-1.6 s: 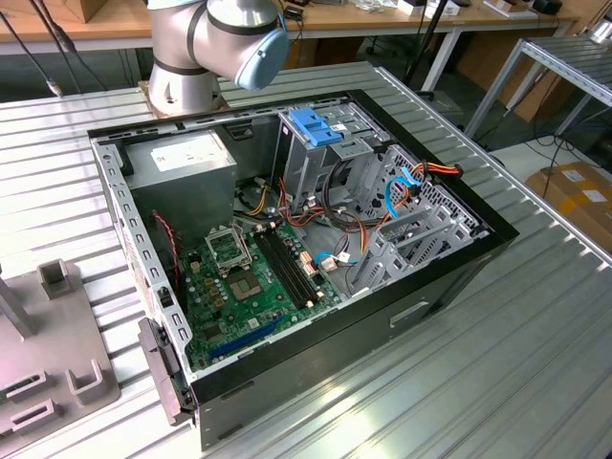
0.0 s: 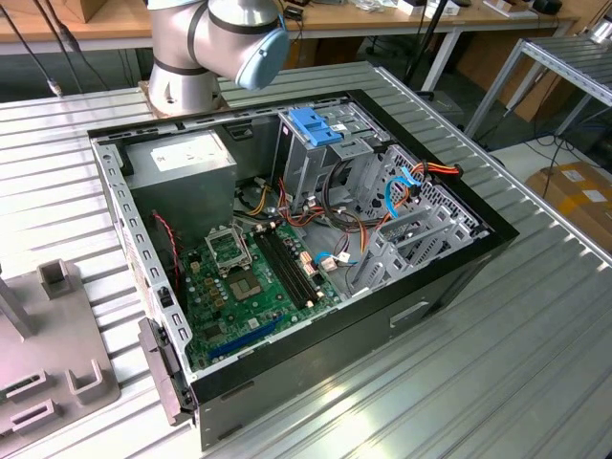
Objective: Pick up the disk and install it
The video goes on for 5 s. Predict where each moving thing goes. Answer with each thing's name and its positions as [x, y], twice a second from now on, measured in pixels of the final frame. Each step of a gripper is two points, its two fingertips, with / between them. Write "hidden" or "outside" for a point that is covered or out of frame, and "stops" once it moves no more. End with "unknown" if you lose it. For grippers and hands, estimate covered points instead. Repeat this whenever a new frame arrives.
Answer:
hard disk in blue caddy: hidden hidden hidden hidden [0, 113] [0, 109] [7, 106] [19, 103] [39, 101] [59, 99] [79, 97]
gripper: outside outside outside outside outside outside outside outside outside [13, 55]/[20, 73] [39, 53]/[46, 70]

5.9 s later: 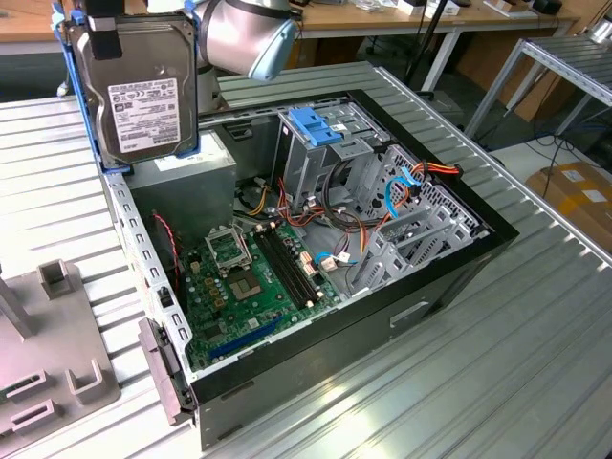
hard disk in blue caddy: [138, 91] [157, 88] [173, 86] [186, 85] [199, 83] [212, 81] [229, 79] [248, 77] [257, 77] stops
gripper: [94, 48]/[104, 64] [122, 46]/[132, 61] [140, 44]/[151, 59] [144, 43]/[155, 58] [157, 42]/[168, 57] [181, 40]/[193, 54] [202, 39]/[215, 52] [222, 37]/[235, 50] [233, 36]/[246, 49] stops

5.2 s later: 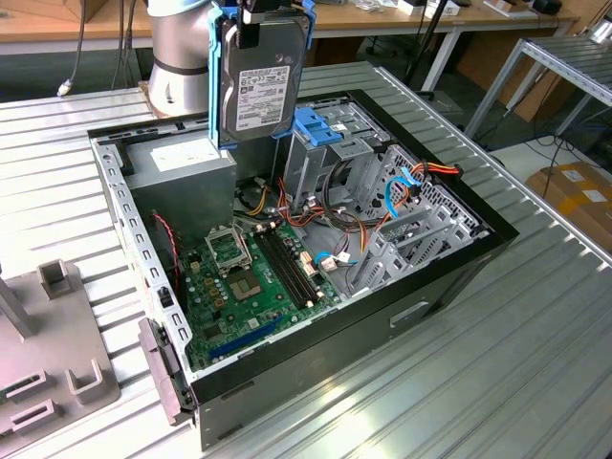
hard disk in blue caddy: [261, 77] [265, 76] [270, 75] [276, 74] [280, 74] [281, 74] [283, 77] [291, 78] [307, 76] [320, 74] [338, 70]
gripper: [235, 36]/[248, 49] [236, 36]/[249, 48] [246, 35]/[258, 48] [252, 34]/[265, 47] [257, 34]/[270, 46] [257, 34]/[270, 47] [261, 37]/[274, 50] [265, 38]/[279, 51] [284, 36]/[298, 49] [303, 35]/[317, 46] [321, 33]/[335, 45]

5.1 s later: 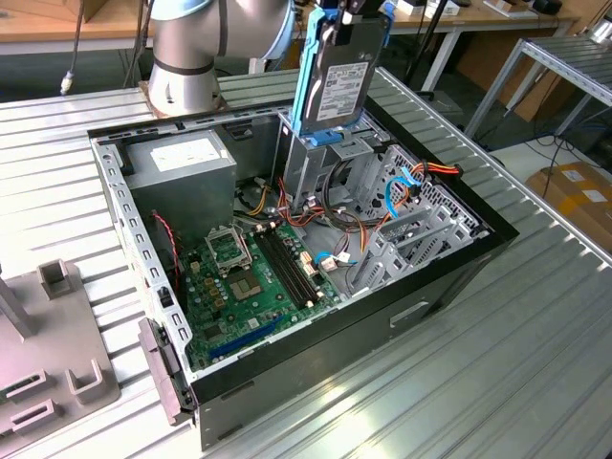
hard disk in blue caddy: [341, 70] [356, 67] [364, 65] [366, 59] [368, 50] [369, 49] [370, 48] [370, 47] [370, 47] [372, 49] [375, 52]
gripper: [327, 33]/[341, 44] [345, 31]/[359, 42] [350, 31]/[364, 41] [351, 26]/[366, 37] [355, 10]/[370, 21] [356, 9]/[371, 19] [356, 8]/[371, 19] [356, 6]/[371, 17] [357, 6]/[372, 17] [359, 7]/[374, 18] [363, 11]/[378, 21]

